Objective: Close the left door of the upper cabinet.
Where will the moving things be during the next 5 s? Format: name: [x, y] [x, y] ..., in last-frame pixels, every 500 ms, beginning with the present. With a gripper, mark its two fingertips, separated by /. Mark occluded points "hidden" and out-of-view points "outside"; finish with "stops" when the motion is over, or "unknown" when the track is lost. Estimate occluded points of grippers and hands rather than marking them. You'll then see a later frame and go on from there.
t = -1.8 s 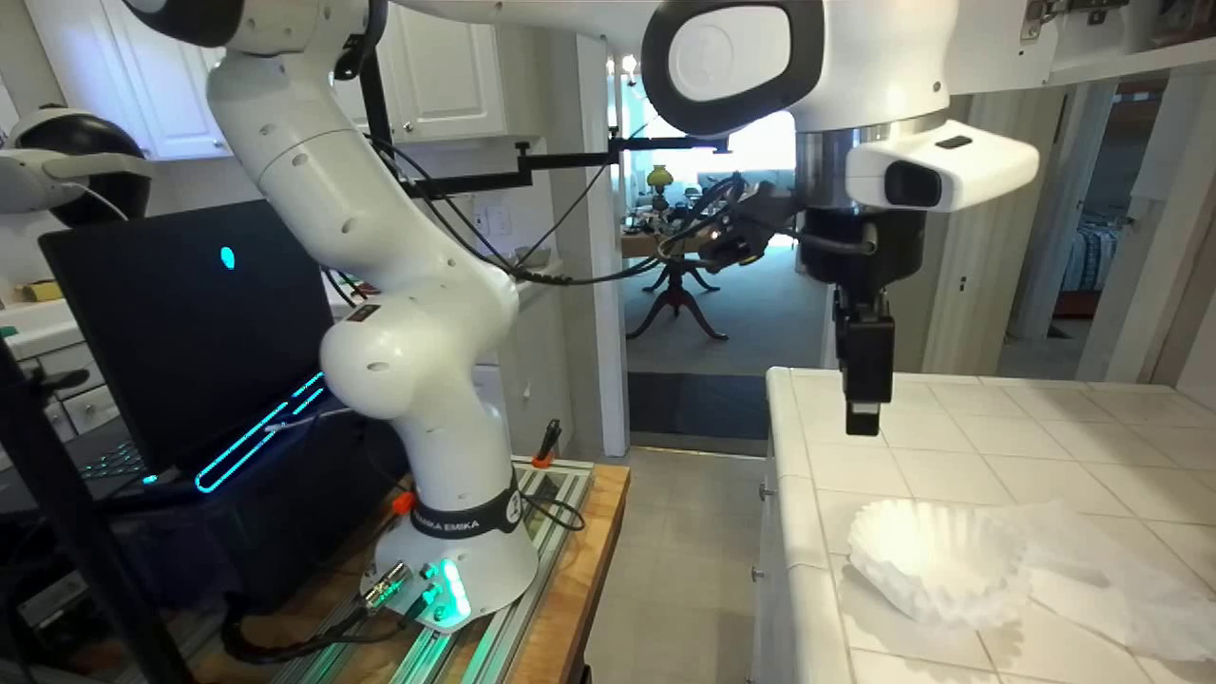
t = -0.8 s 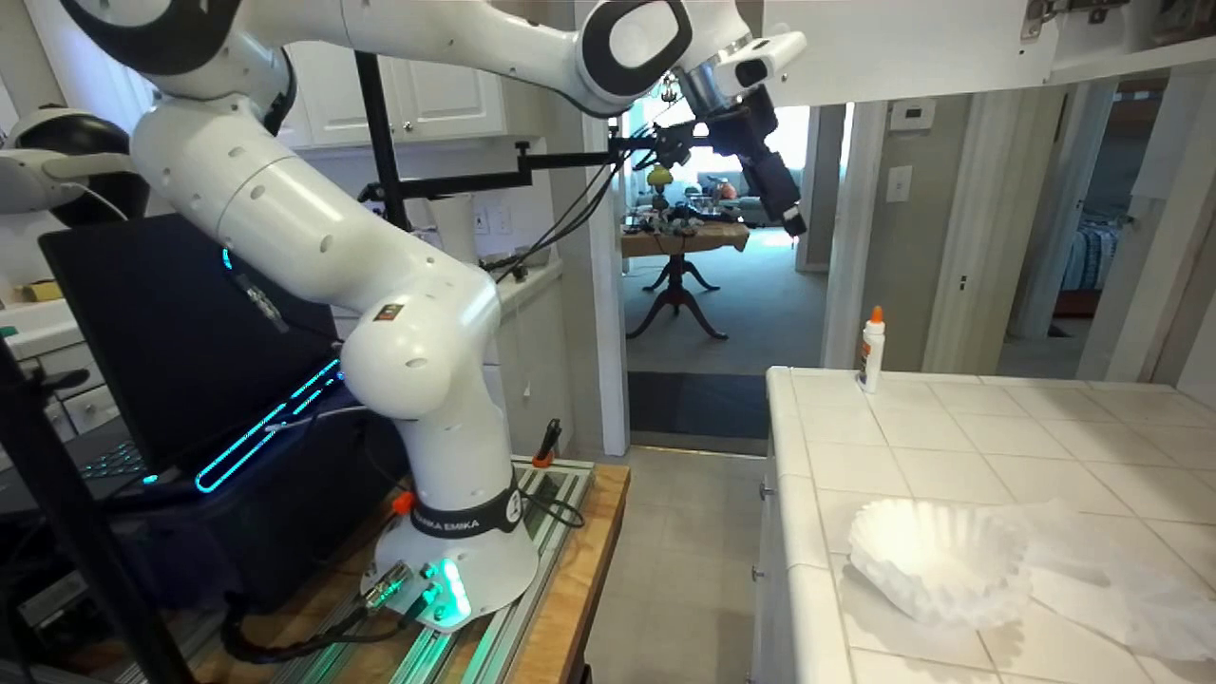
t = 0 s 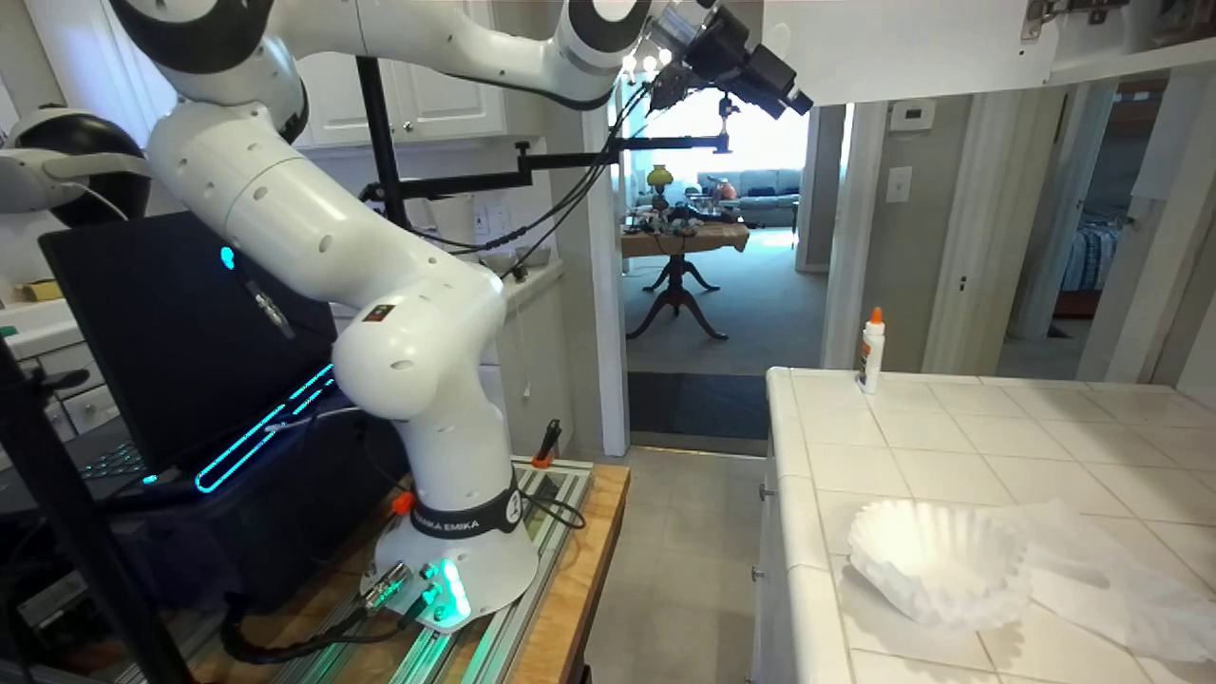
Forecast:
gripper: [805, 108]/[781, 113] [787, 42]/[761, 61] [790, 17]/[757, 44] [790, 19]/[757, 45] [790, 19]/[757, 45] [790, 19]/[757, 45] [783, 25]/[750, 49] [779, 18]/[746, 40] [789, 7]/[756, 25] outside/[764, 16] outside

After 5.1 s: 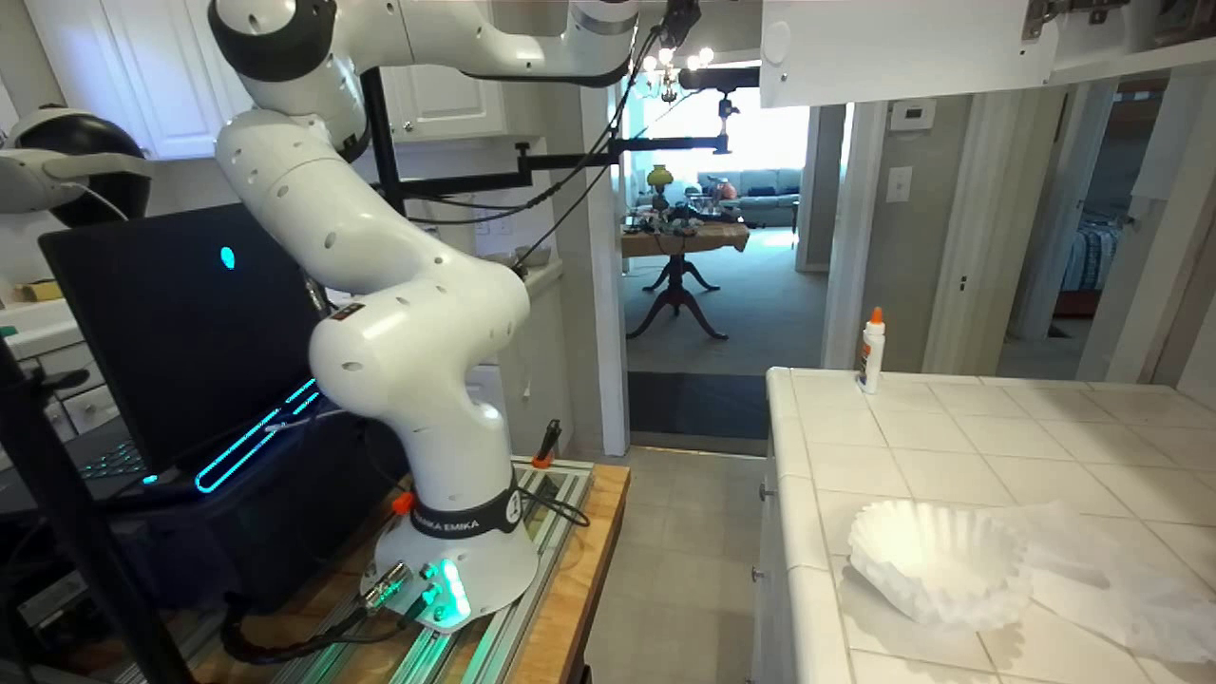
white cabinet door: [904, 47] [906, 47] [908, 47] [915, 47] [925, 46] [938, 46] [942, 44] [932, 45] [919, 46] [907, 47] [904, 47]

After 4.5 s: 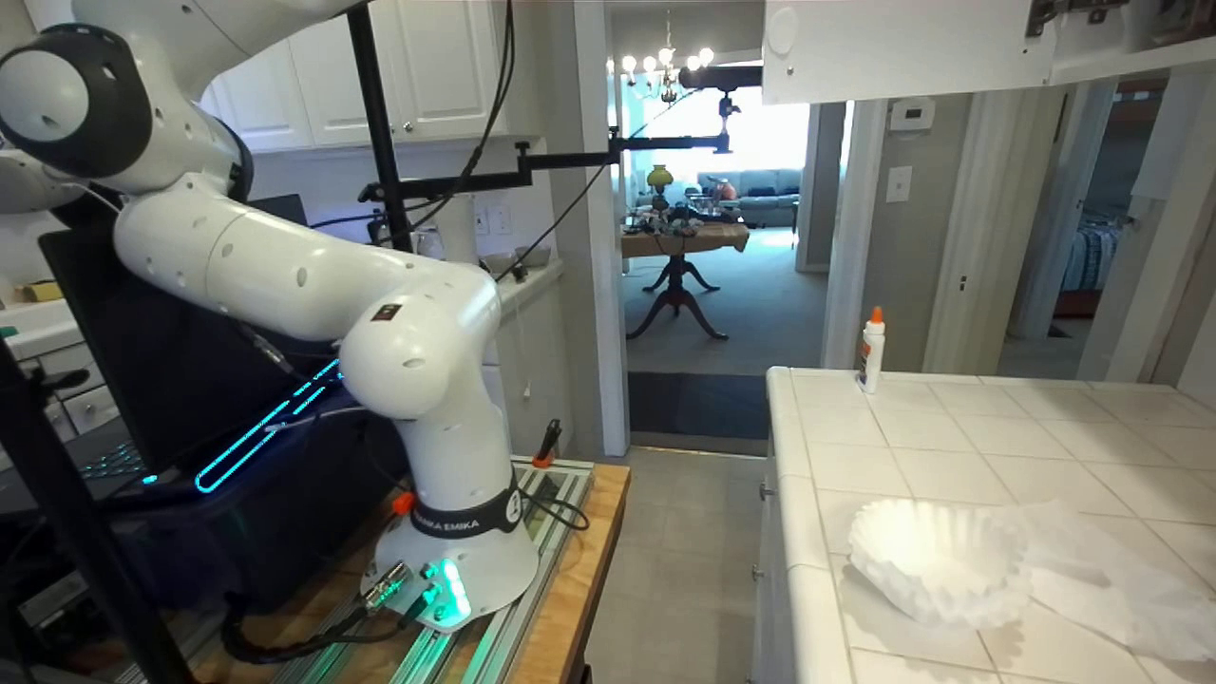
white cabinet door: [906, 47] [904, 47] [904, 47] [905, 47] [906, 47] [907, 47] [914, 47] [925, 46] [937, 44] [953, 44] [974, 43]

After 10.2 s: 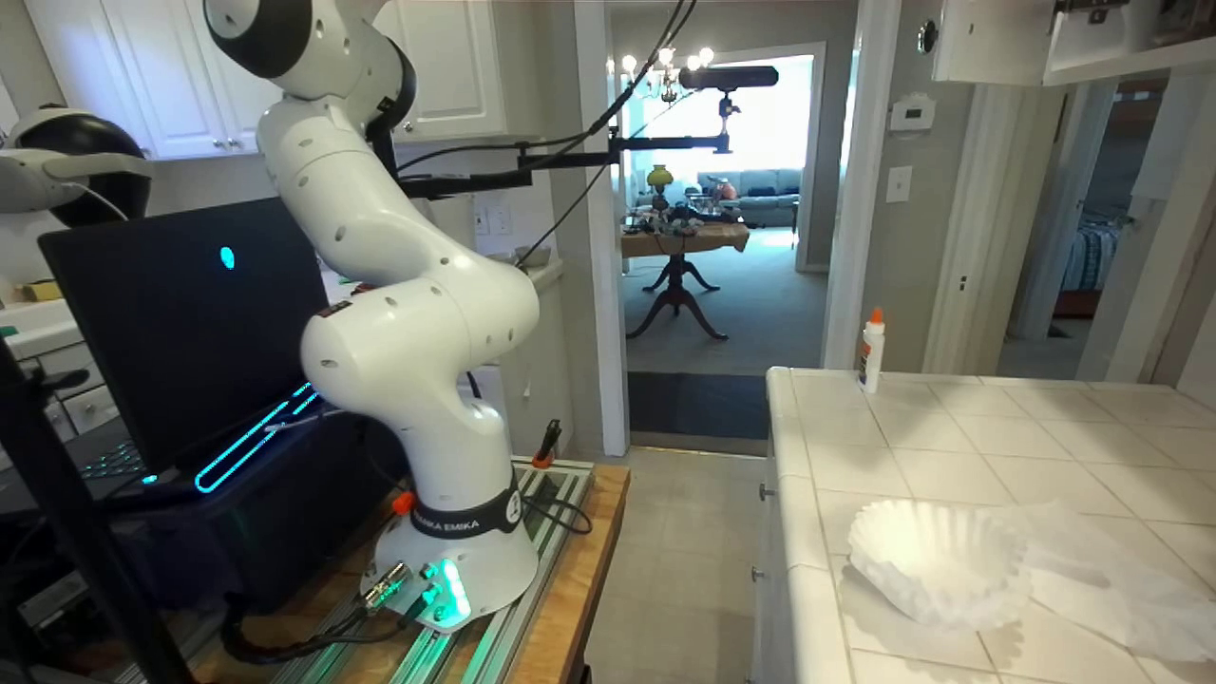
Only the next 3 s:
white cabinet door: [992, 42] [1007, 40] [1027, 38] [1060, 36] [1094, 34] [1121, 32] [1121, 32]

